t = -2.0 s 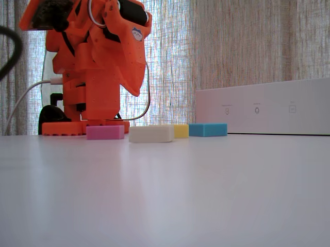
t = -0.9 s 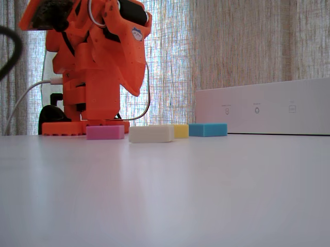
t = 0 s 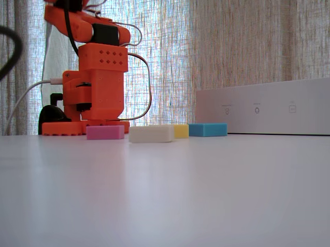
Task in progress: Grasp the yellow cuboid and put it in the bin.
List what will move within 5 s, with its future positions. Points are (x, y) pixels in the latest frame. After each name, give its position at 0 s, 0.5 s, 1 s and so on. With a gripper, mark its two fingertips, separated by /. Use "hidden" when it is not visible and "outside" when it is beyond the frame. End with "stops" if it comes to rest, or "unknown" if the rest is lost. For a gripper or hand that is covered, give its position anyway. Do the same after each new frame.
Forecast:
yellow cuboid: (170, 131) (170, 131) (170, 131) (170, 131) (170, 131) (170, 131) (170, 131) (170, 131) (171, 131) hidden (276, 1)
orange gripper: outside outside outside (164, 96)/(224, 64) (161, 112)/(222, 91) (161, 127)/(207, 120) (161, 134)/(206, 136) (167, 134)/(190, 138) (168, 133)/(183, 136) outside outside

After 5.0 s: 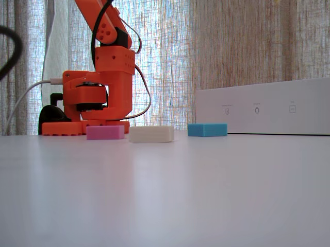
yellow cuboid: (276, 1) (260, 74) hidden hidden hidden hidden hidden hidden hidden hidden hidden
orange gripper: outside (242, 92)/(266, 84) (265, 76)/(304, 29) outside (134, 42)/(137, 41) (134, 58)/(137, 57) (135, 78)/(138, 78) (135, 94)/(138, 94) stops

